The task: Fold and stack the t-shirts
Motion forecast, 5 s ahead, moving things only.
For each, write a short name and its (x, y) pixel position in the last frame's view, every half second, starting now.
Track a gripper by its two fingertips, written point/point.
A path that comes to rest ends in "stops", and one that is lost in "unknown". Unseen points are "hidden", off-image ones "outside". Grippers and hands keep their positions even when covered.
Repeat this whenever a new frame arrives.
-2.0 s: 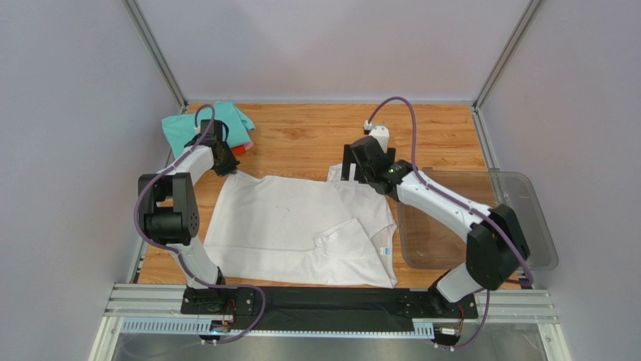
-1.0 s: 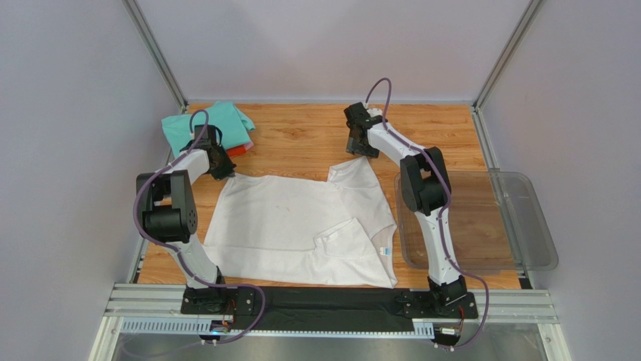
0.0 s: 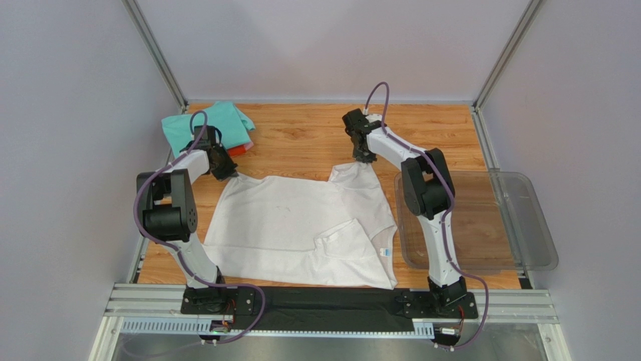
white t-shirt: (303, 228) (303, 228) (302, 229) (301, 237) (300, 241) (299, 243) stops
robot's left gripper: (237, 174)/(237, 174) (237, 179)/(237, 179) (234, 180)/(234, 180) (224, 188)/(224, 188) (217, 196)/(217, 196) (216, 204)/(216, 204) (215, 209)/(215, 209) (208, 222)/(219, 213) (212, 216)/(232, 198) (241, 223)/(260, 209) (241, 226)/(260, 211)
robot's right gripper: (368, 161)/(369, 161) (368, 169)/(368, 169) (368, 178)/(368, 178) (371, 197)/(371, 197) (371, 211)/(371, 211) (370, 228)/(370, 228) (370, 248)/(370, 248) (363, 262)/(367, 261) (341, 266)/(370, 258) (339, 271)/(367, 268) (338, 249)/(364, 252)

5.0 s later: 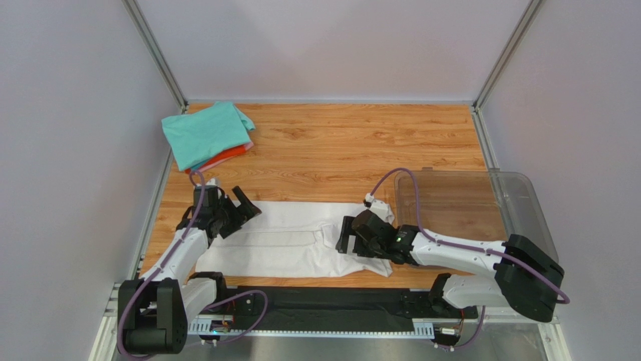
white t-shirt: (294, 240) (292, 220) (300, 215) (312, 209) (326, 206) stops
robot's left gripper: (241, 226)/(260, 211) (243, 224)/(261, 210) (259, 232)/(277, 220) (281, 236)/(300, 227) (314, 237)/(334, 230) (319, 238)/(341, 232) (306, 237)/(330, 232) (267, 263)/(292, 258) stops
robot's right gripper: (338, 246)/(364, 250) (334, 205)/(359, 206) (330, 181)/(353, 175) (324, 165)/(345, 157) (323, 158)/(344, 147) (322, 154)/(342, 144) (328, 139)/(351, 127) (330, 155)/(356, 146) (328, 170)/(343, 167) (331, 173)/(338, 172) (336, 176)/(336, 176)

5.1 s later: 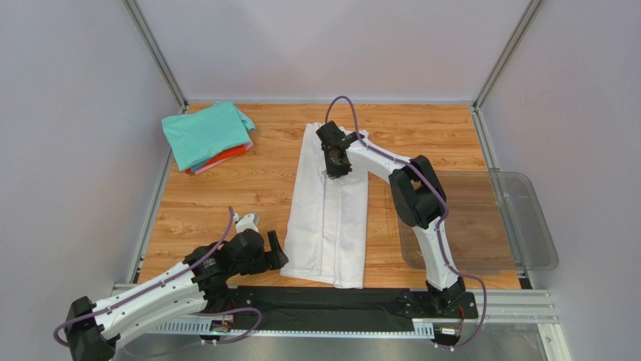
robot's left gripper: (262, 264)/(287, 259) (262, 264)/(287, 259) (262, 264)/(287, 259) (263, 264)/(287, 259) (264, 268)/(289, 264) (270, 270)/(288, 268) (281, 277)/(285, 276) (287, 279)/(287, 279) stops
robot's right gripper: (334, 176)/(337, 176) (329, 165)/(340, 164) (332, 164)/(338, 164) (335, 172)/(340, 171) (348, 165)/(360, 164) (340, 266)/(366, 259) (342, 277)/(370, 273) (349, 283)/(368, 281) (353, 287)/(365, 286) (359, 288)/(369, 287) (361, 288)/(361, 288)

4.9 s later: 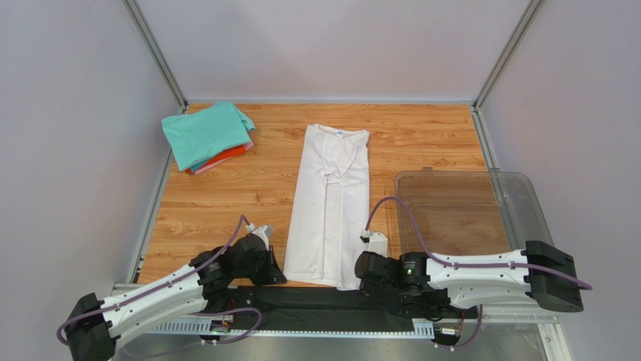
white t-shirt: (330, 209) (329, 214) (328, 210) (330, 196) (332, 184) (332, 180) (332, 180) (332, 179) (332, 179) (331, 180) (325, 188)
robot's left gripper: (285, 280)/(285, 280) (283, 283)/(283, 283) (283, 268)/(283, 268) (294, 230)/(294, 230) (302, 191)/(302, 191) (302, 178)/(302, 178) (305, 179)/(305, 179) (294, 180)/(317, 176) (281, 200)/(304, 196) (300, 215)/(318, 208) (296, 230)/(313, 224)
robot's right gripper: (361, 288)/(362, 288) (356, 295)/(356, 295) (355, 279)/(355, 279) (357, 239)/(357, 239) (366, 207)/(366, 207) (364, 187)/(364, 187) (364, 186)/(364, 186) (354, 181)/(371, 182) (337, 204)/(361, 202) (333, 217)/(354, 218) (329, 222)/(349, 223)

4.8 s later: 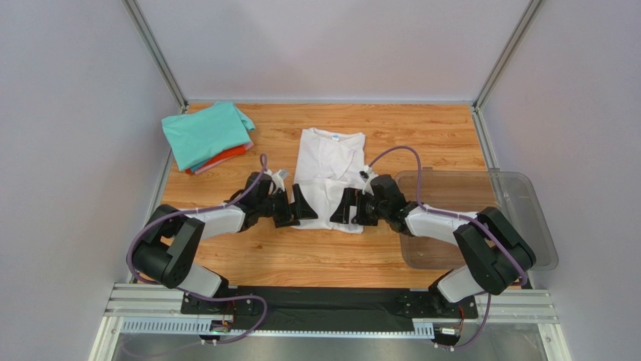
white t-shirt: (330, 182) (317, 199) (314, 208) (314, 208) (314, 208) (314, 208) (314, 208) (314, 208) (314, 213) (312, 227) (309, 235)
robot's left gripper: (300, 223)/(317, 217) (284, 248)/(303, 244) (261, 242)/(282, 236) (261, 259)/(280, 253) (269, 255)/(277, 252) (275, 252)/(275, 252) (274, 252)/(274, 252) (277, 253)/(277, 253) (278, 258)/(278, 258) (271, 251)/(271, 251) (257, 247)/(257, 247)
robot's right gripper: (330, 219)/(351, 220) (328, 245)/(349, 241) (345, 225)/(365, 220) (349, 248)/(372, 246) (351, 251)/(370, 249) (352, 256)/(366, 254) (349, 261)/(354, 259) (349, 260)/(349, 260) (349, 265)/(349, 265) (348, 270)/(348, 270) (347, 273)/(347, 273)

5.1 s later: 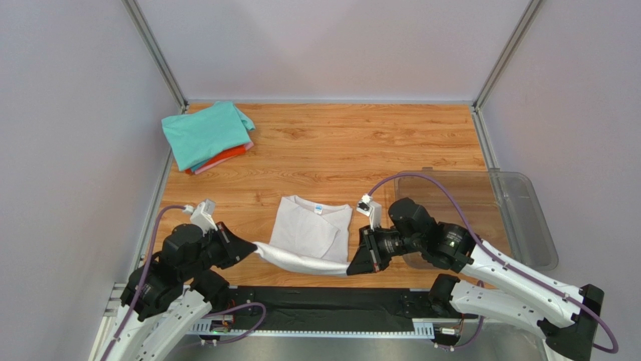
white t-shirt: (309, 237) (305, 234) (304, 224) (306, 218) (311, 212) (311, 212) (312, 212) (316, 207) (320, 215) stops
robot's left gripper: (256, 245)/(256, 245) (253, 229)/(253, 229) (257, 206)/(257, 206) (268, 187)/(268, 187) (277, 181)/(279, 180) (272, 176)/(297, 167) (291, 189)/(313, 182) (294, 188)/(316, 181) (275, 190)/(299, 186) (260, 218)/(286, 213) (267, 204)/(291, 199)
robot's right gripper: (347, 272)/(347, 272) (345, 238)/(345, 238) (348, 213)/(348, 213) (351, 204)/(351, 204) (355, 200)/(355, 200) (340, 191)/(360, 192) (325, 203)/(350, 203) (330, 195)/(354, 195) (335, 189)/(361, 182) (357, 224)/(379, 217) (351, 211)/(375, 209)

